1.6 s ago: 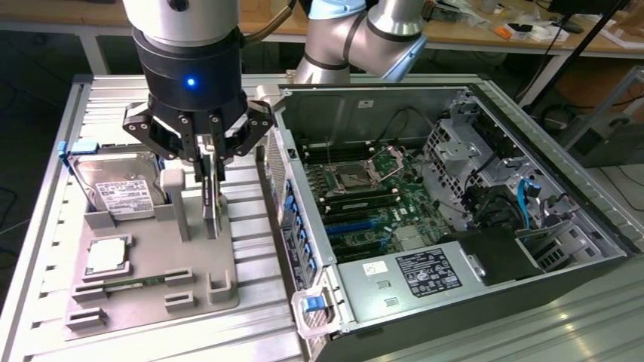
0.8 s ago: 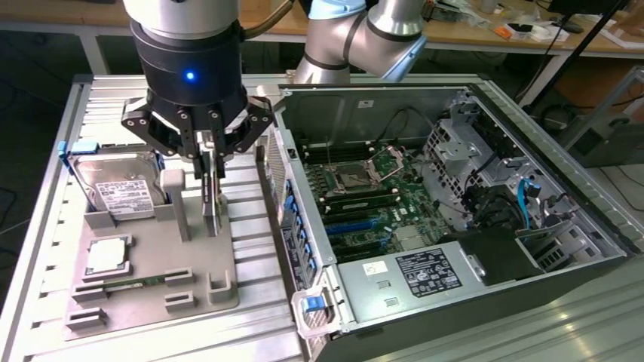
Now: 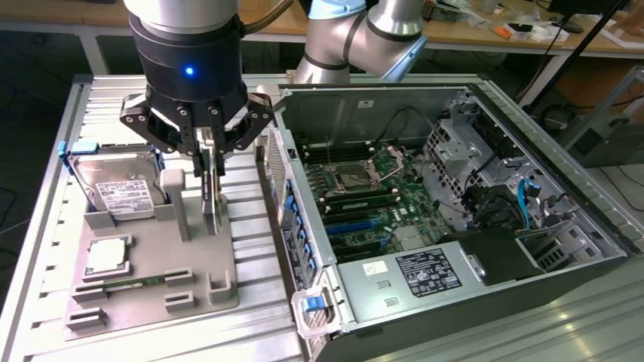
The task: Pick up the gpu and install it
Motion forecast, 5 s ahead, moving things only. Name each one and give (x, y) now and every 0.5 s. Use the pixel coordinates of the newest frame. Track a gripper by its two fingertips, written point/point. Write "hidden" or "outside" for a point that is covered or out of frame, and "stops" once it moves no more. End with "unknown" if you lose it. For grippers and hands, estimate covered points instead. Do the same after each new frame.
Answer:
graphics card: (210, 180) (210, 179) (210, 178) (210, 176) (210, 173) (209, 171) (209, 170) (209, 169) stops
gripper: (217, 168)/(201, 169) (217, 167)/(201, 168) (217, 167)/(201, 168) (217, 165)/(201, 166) (217, 163)/(200, 164) (217, 161)/(200, 162) (217, 159)/(200, 160) (217, 158)/(200, 158) stops

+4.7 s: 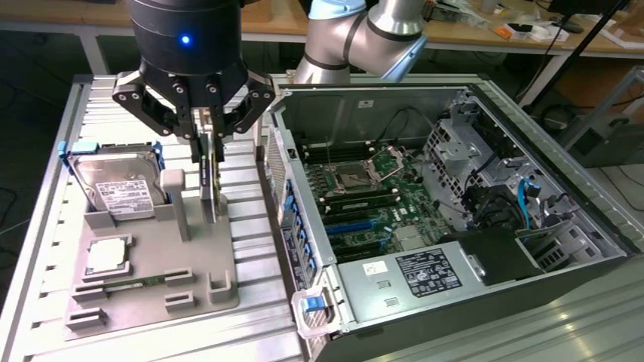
graphics card: (208, 165) (208, 163) (208, 161) (208, 159) (207, 157) (207, 155) (207, 154) (207, 153) stops
gripper: (216, 154)/(199, 154) (216, 153)/(199, 154) (216, 148)/(198, 148) (216, 146)/(198, 147) (216, 145)/(198, 146) (215, 144)/(198, 145) (215, 143)/(198, 144) (215, 141)/(197, 141) stops

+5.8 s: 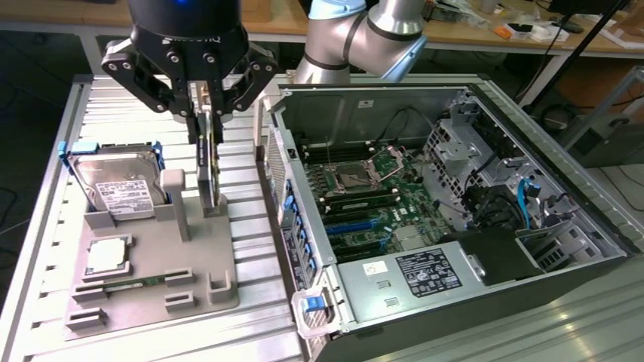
graphics card: (206, 146) (206, 144) (206, 142) (205, 140) (205, 138) (205, 137) (204, 135) (204, 134) (204, 133) stops
gripper: (215, 134)/(197, 135) (215, 133)/(196, 133) (215, 131)/(196, 131) (214, 129)/(196, 130) (214, 127)/(196, 128) (214, 126)/(196, 127) (214, 125)/(195, 125) (214, 123)/(195, 124) stops

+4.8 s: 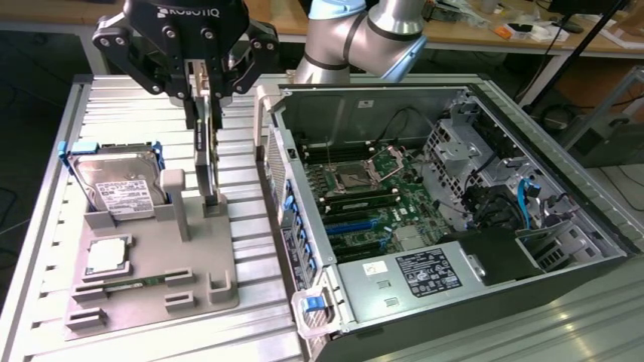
graphics card: (203, 130) (203, 128) (203, 126) (203, 125) (203, 125) (203, 124) (204, 124) (208, 124) (214, 123) (220, 123) (225, 123)
gripper: (214, 120)/(195, 120) (214, 118)/(195, 118) (214, 116)/(194, 117) (213, 115)/(194, 115) (213, 115)/(194, 115) (213, 114)/(194, 114) (213, 114)/(194, 114) (217, 114)/(198, 114) (223, 113)/(204, 114) (229, 113)/(210, 114) (233, 113)/(214, 113)

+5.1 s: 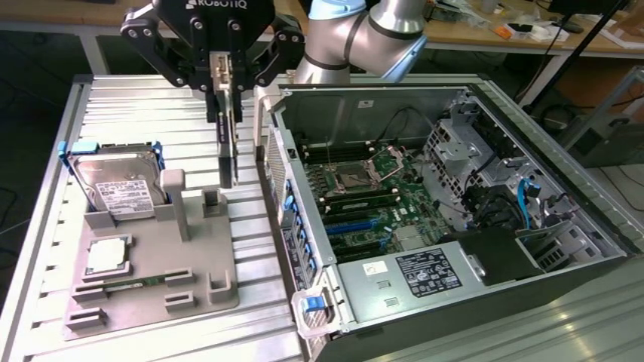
graphics card: (225, 123) (230, 122) (235, 122) (240, 122) (244, 122) (248, 121) (253, 121) (257, 121) (261, 121) (264, 121) (268, 120)
gripper: (234, 113)/(215, 113) (239, 113)/(220, 113) (243, 113)/(225, 113) (247, 113)/(228, 113) (251, 112)/(233, 113) (254, 112)/(236, 112) (259, 112)/(241, 112) (263, 112)/(245, 112) (266, 112)/(248, 112) (270, 112)/(252, 112) (273, 112)/(255, 112)

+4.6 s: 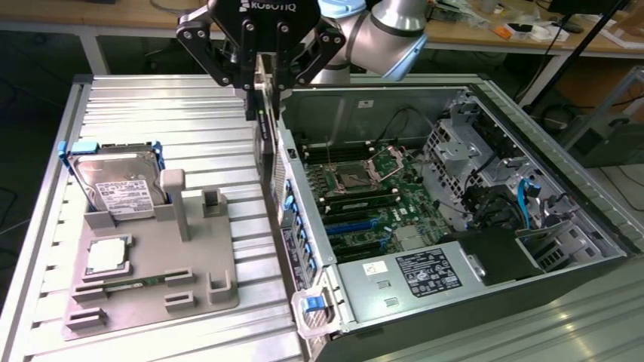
graphics card: (265, 121) (268, 120) (272, 120) (276, 120) (279, 120) (282, 120) (285, 120) (289, 120) (292, 120) (296, 119) (299, 119)
gripper: (270, 112)/(253, 112) (273, 111)/(256, 112) (276, 111)/(259, 112) (280, 111)/(262, 111) (283, 111)/(266, 111) (286, 111)/(268, 111) (289, 111)/(272, 111) (292, 111)/(275, 111) (295, 111)/(279, 111) (298, 111)/(282, 111) (301, 110)/(284, 111)

